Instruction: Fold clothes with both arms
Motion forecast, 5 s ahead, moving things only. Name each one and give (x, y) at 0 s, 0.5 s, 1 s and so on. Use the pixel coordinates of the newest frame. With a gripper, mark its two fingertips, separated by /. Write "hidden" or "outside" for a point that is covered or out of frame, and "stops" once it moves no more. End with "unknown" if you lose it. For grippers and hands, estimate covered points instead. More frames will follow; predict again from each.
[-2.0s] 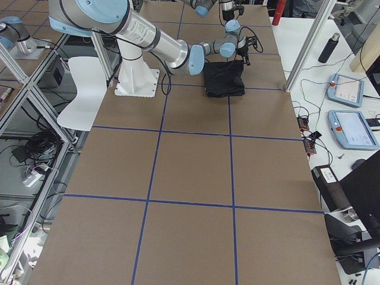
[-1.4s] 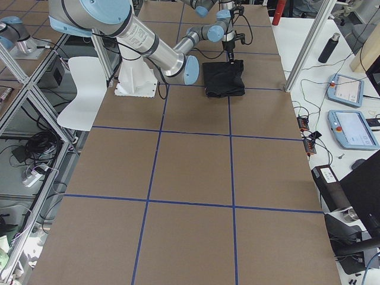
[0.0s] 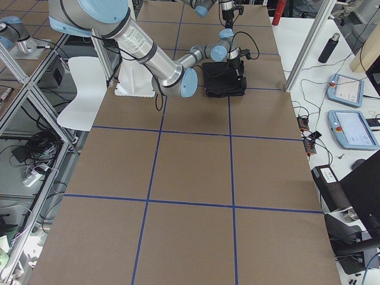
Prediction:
robot's left gripper: (231, 35)/(229, 40) (231, 35)/(229, 40) (231, 35)/(229, 40) (229, 34)/(227, 39) (227, 27)/(225, 33) (228, 9)/(224, 16) outside/(220, 6) outside outside stops
robot's right gripper: (241, 83)/(241, 83) (250, 87)/(250, 87) (251, 85)/(251, 85) (247, 81)/(248, 85) (238, 83)/(242, 93) (230, 95)/(235, 106) (225, 119)/(230, 132) (208, 154)/(214, 171) (188, 174)/(191, 194) (184, 177)/(186, 197) (183, 178)/(184, 199)

